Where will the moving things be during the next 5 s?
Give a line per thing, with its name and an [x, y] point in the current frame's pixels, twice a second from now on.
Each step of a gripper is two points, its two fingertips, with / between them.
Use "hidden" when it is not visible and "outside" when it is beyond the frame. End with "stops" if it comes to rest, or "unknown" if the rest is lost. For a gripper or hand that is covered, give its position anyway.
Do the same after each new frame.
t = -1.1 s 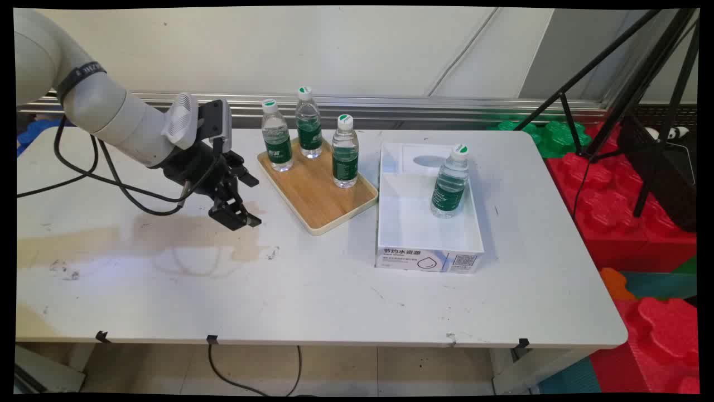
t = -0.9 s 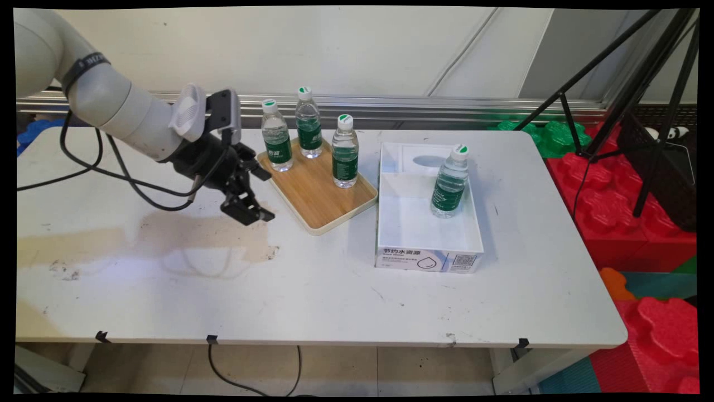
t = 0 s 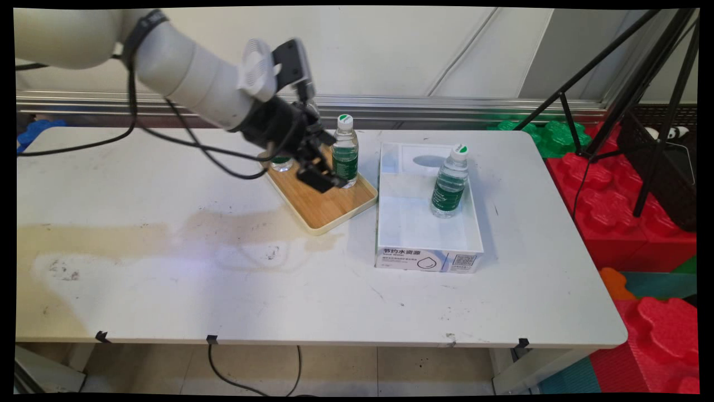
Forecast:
water bottle with green label: [450, 184] [450, 184] [450, 184] [450, 184] [450, 184] [450, 185] [450, 181] [444, 164] [427, 141] [388, 132] [344, 134]
black robot gripper: [343, 184]/[336, 142] [386, 174]/[371, 134] [430, 173]/[411, 136] [447, 181]/[427, 145] [465, 190]/[444, 155] [473, 193]/[454, 162] [470, 185]/[455, 161] [464, 168]/[448, 143] [446, 143]/[433, 119] [407, 134]/[396, 110] [362, 136]/[353, 112]

